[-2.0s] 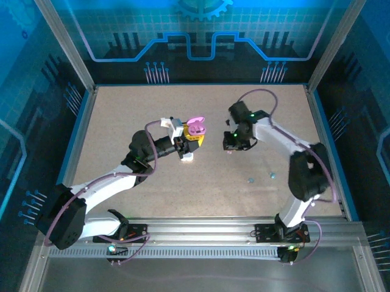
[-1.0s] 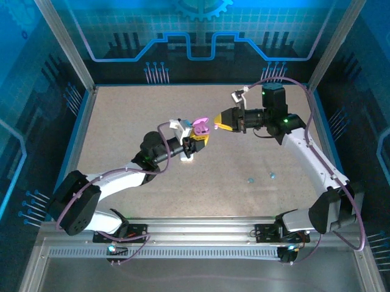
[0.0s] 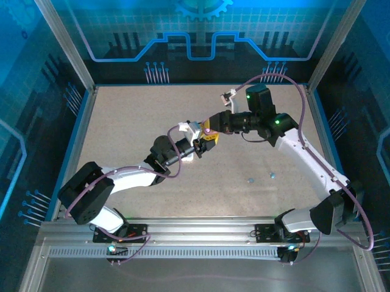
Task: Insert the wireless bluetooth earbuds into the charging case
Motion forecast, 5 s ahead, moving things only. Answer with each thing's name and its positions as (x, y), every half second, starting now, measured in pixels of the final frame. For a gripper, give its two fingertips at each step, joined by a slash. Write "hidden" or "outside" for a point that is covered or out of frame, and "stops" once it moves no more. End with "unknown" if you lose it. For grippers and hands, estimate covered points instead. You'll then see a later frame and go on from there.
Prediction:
robot's left gripper: (212, 126)/(218, 133) (213, 126)/(218, 133) (213, 127)/(218, 133) (213, 127)/(218, 133) (212, 126)/(218, 133) (215, 129)/(219, 136) (216, 132)/(220, 140) (215, 131)/(219, 139) (215, 130)/(218, 137) (214, 130)/(218, 138) (203, 128)/(214, 143)
robot's right gripper: (206, 125)/(207, 126) (206, 126)/(208, 126) (206, 128)/(209, 128) (205, 127)/(210, 127) (208, 123)/(214, 122) (227, 110)/(234, 111) (215, 117)/(222, 119) (217, 125)/(222, 127) (214, 130)/(216, 134) (214, 131)/(215, 133) (220, 125)/(222, 128)

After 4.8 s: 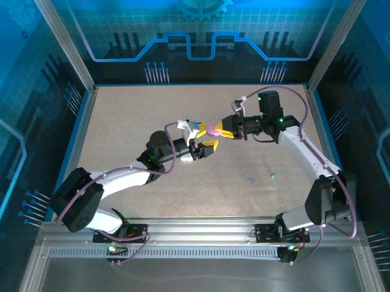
pink charging case: (214, 130) (215, 132) (200, 144) (193, 140) stops
light blue charging case: hidden hidden (247, 122) (247, 122) (247, 122) (247, 122) (247, 122) (247, 122) (248, 122) (249, 122) (230, 115)
robot's left gripper: (210, 129)/(218, 141) (187, 125)/(204, 139) (168, 123)/(188, 128) (163, 124)/(183, 126) (164, 123)/(184, 126) (165, 124)/(185, 127) (172, 126)/(190, 130) stops
robot's right gripper: (216, 129)/(218, 131) (218, 133)/(220, 135) (202, 142)/(205, 144) (193, 138)/(197, 141) (195, 139)/(201, 142) (207, 127)/(216, 129) (243, 114)/(253, 115) (241, 119)/(252, 119) (242, 122)/(251, 122) (244, 124)/(251, 122) (231, 124)/(237, 123)

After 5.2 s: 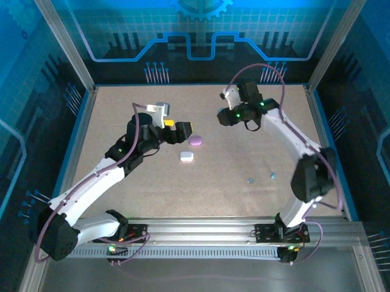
light blue charging case: (222, 113) (220, 118) (217, 124) (214, 130) (213, 127) (214, 125) (214, 125) (214, 124) (210, 128) (208, 134) (209, 136)
robot's left gripper: (174, 122)/(191, 124) (189, 120)/(199, 122) (206, 126)/(214, 129) (211, 129)/(216, 131) (209, 125)/(211, 125) (211, 124)/(212, 123) (211, 124)/(212, 123) (210, 124)/(213, 123) (198, 128)/(204, 139) (205, 132)/(209, 144) (207, 135)/(210, 144)
robot's right gripper: (221, 118)/(226, 115) (212, 139)/(215, 132) (211, 136)/(214, 129) (211, 135)/(215, 128) (215, 141)/(224, 127) (216, 132)/(224, 120) (211, 131)/(218, 119) (212, 130)/(216, 121) (211, 134)/(212, 125) (211, 140)/(211, 133) (212, 141)/(211, 134)

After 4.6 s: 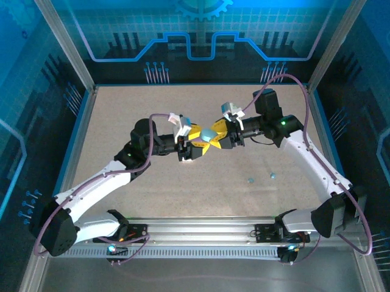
robot's left gripper: (205, 132)/(209, 144) (207, 135)/(209, 144) (207, 137)/(209, 144) (207, 137)/(209, 143) (207, 135)/(210, 144) (209, 134)/(211, 143) (209, 135)/(211, 144) (209, 136)/(211, 143) (209, 136)/(210, 143) (210, 139)/(212, 146) (211, 138)/(213, 146)
robot's right gripper: (212, 141)/(211, 133) (211, 142)/(211, 134) (212, 144)/(211, 134) (214, 143)/(213, 132) (214, 140)/(214, 133) (214, 140)/(213, 132) (213, 141)/(212, 133) (213, 142)/(212, 132) (213, 140)/(213, 130) (214, 134)/(216, 123) (213, 135)/(214, 126)

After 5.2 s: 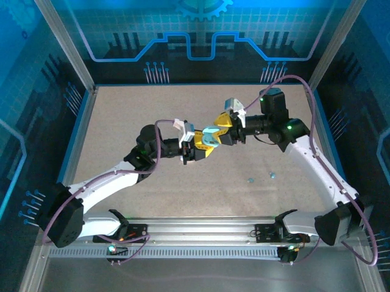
robot's right gripper: (213, 135)/(215, 124) (241, 113)/(252, 108) (256, 167)/(263, 173) (250, 178)/(257, 184) (248, 179)/(254, 183) (245, 174)/(250, 178) (244, 174)/(250, 178) (242, 173)/(247, 176) (243, 172)/(248, 174) (241, 175)/(247, 176) (242, 177)/(248, 178)

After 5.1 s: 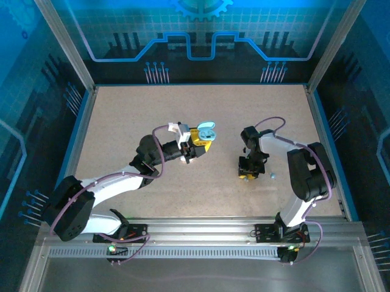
light blue charging case: (207, 132) (207, 131) (201, 130) (197, 128) (199, 131) (191, 128) (182, 123) (178, 123) stops
light blue earbud: (246, 179) (246, 179) (227, 159) (217, 144) (208, 166) (204, 176) (201, 181) stops
robot's left gripper: (207, 133)/(210, 140) (207, 133)/(210, 140) (199, 130)/(202, 137) (196, 129)/(200, 136) (198, 132)/(202, 139) (199, 132)/(203, 138) (182, 125)/(188, 130) (175, 123)/(182, 129) stops
robot's right gripper: (242, 177)/(248, 178) (243, 177)/(247, 177) (219, 151)/(222, 152) (214, 137)/(214, 139) (213, 129)/(214, 130) (216, 134)/(218, 135) (214, 161)/(219, 162) (201, 178)/(208, 178) (198, 180)/(205, 181) (195, 179)/(201, 179) (195, 180)/(201, 179)

